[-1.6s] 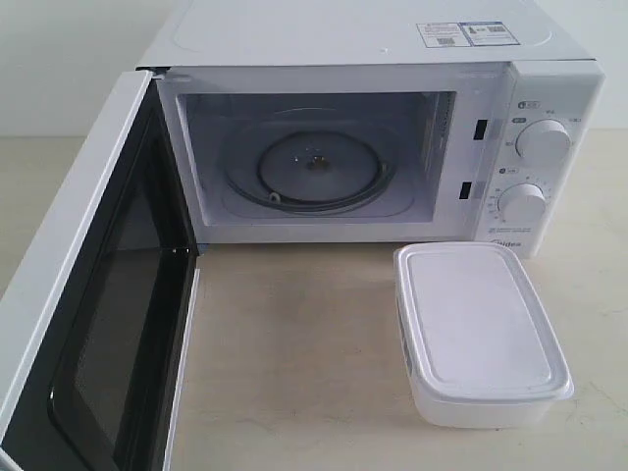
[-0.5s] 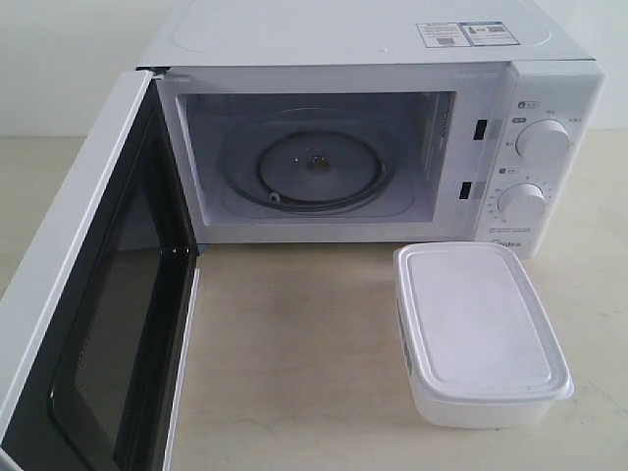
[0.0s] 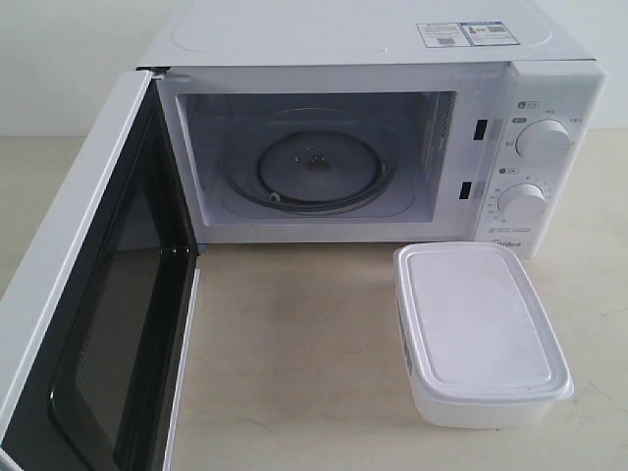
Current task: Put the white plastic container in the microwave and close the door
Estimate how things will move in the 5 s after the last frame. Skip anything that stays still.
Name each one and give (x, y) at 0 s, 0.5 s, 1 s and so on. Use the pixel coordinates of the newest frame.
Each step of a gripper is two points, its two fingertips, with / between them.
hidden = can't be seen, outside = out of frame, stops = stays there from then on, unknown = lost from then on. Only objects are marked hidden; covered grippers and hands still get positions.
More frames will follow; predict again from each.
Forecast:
robot's right gripper: outside outside outside outside outside outside (602, 254)/(602, 254) (571, 256)/(571, 256) (548, 287)/(552, 301) (536, 284)/(550, 322) (530, 284)/(546, 320)

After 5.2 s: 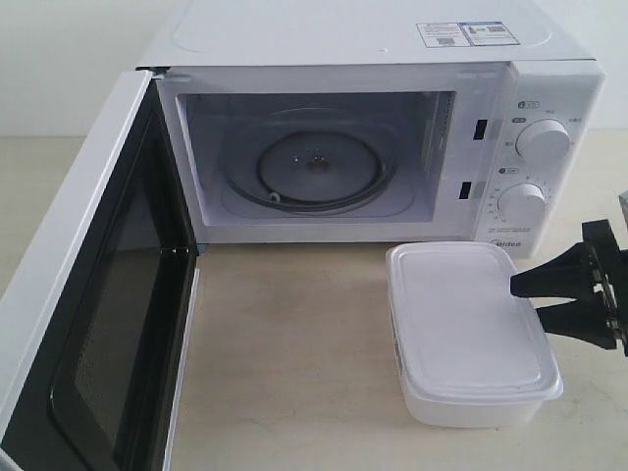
white plastic container: (471, 335) (465, 335) (460, 336) (458, 336) (453, 332) (447, 325) (431, 311) (413, 294) (398, 295) (407, 297) (407, 305)
robot's right gripper: (511, 285)/(528, 318) (514, 290)/(525, 311) (505, 303)/(518, 322) (505, 304)/(518, 323) (503, 309)/(515, 325) (507, 313)/(509, 315) (487, 307)/(489, 310) (490, 272)/(492, 274) (491, 295)/(493, 297) (513, 293)/(515, 295) (484, 307)/(487, 308)

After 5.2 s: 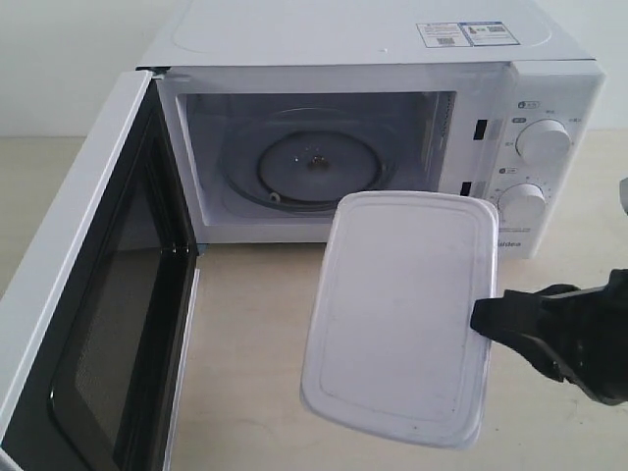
white plastic container: (402, 315) (372, 255) (346, 250) (336, 230) (318, 201) (314, 176) (303, 159) (303, 153) (307, 148) (307, 156) (306, 160)
robot's right gripper: (481, 312)/(485, 313) (444, 261)/(448, 263) (430, 278)/(432, 280) (399, 264)/(401, 267) (367, 224)/(368, 227) (353, 201)/(355, 204) (341, 171)/(343, 174) (346, 160)/(348, 163) (337, 154)/(338, 156) (337, 170)/(338, 173) (338, 152)/(349, 176)

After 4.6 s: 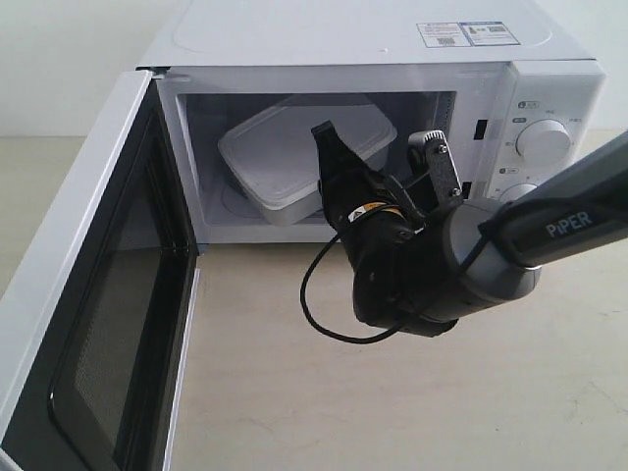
white plastic container: (307, 158) (306, 160) (305, 163) (305, 164) (305, 164) (305, 164) (305, 164) (300, 157) (296, 152) stops
robot's right gripper: (337, 169)/(338, 172) (338, 150)/(349, 174) (330, 145)/(342, 169) (331, 135)/(352, 175) (344, 184)/(377, 202) (323, 224)/(324, 224) (292, 203)/(292, 203) (294, 179)/(294, 179) (305, 166)/(305, 166) (320, 179)/(320, 179) (361, 261)/(361, 261)

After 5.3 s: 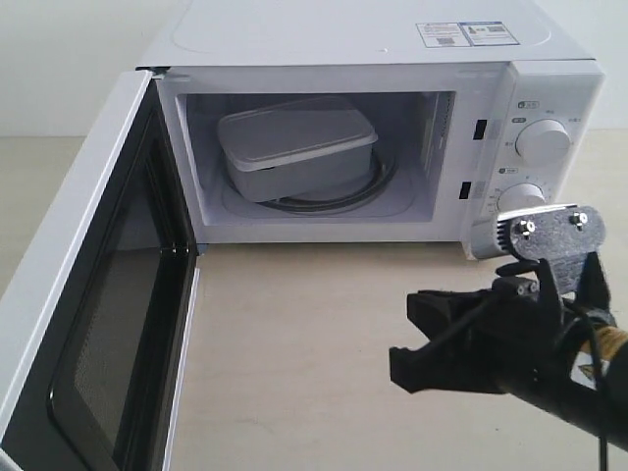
microwave door: (102, 292) (102, 292) (102, 292) (102, 292) (102, 292) (102, 292) (136, 290) (192, 286) (248, 283) (284, 261) (319, 239)
robot's left gripper: outside outside outside outside outside outside/(1, 304) (43, 291)/(46, 290) (106, 312)/(109, 311) (227, 278)/(229, 277) (300, 221)/(303, 220) (324, 164)/(327, 163)
robot's right gripper: (412, 298)/(412, 298) (431, 316)/(431, 316) (456, 339)/(456, 339) (460, 334)/(460, 334) (460, 330)/(460, 330) (457, 324)/(457, 324) (448, 297)/(448, 297) (432, 243)/(433, 243) (506, 119)/(507, 118) (514, 131)/(514, 131) (543, 142)/(543, 142)

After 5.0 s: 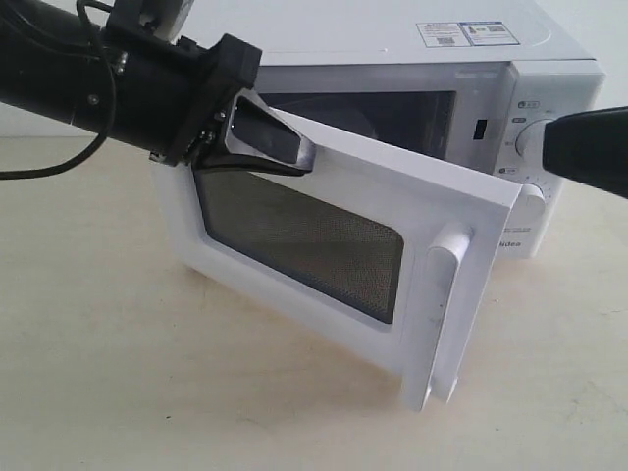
microwave door: (319, 239) (322, 225) (325, 210) (323, 192) (320, 182) (320, 180) (320, 181) (319, 179) (318, 176) (318, 172) (317, 169)
robot's left gripper: (324, 164)/(327, 163) (319, 167)/(322, 166) (316, 158)/(319, 157) (329, 144)/(331, 144) (244, 129)/(248, 129) (214, 108)/(217, 108) stops
robot's right gripper: (543, 142)/(543, 142) (471, 191)/(471, 191) (462, 163)/(462, 163) (407, 141)/(407, 141) (414, 110)/(414, 110) (397, 130)/(397, 130) (420, 114)/(420, 114) (409, 140)/(409, 140) (415, 125)/(415, 125) (421, 123)/(421, 123) (416, 110)/(416, 110)

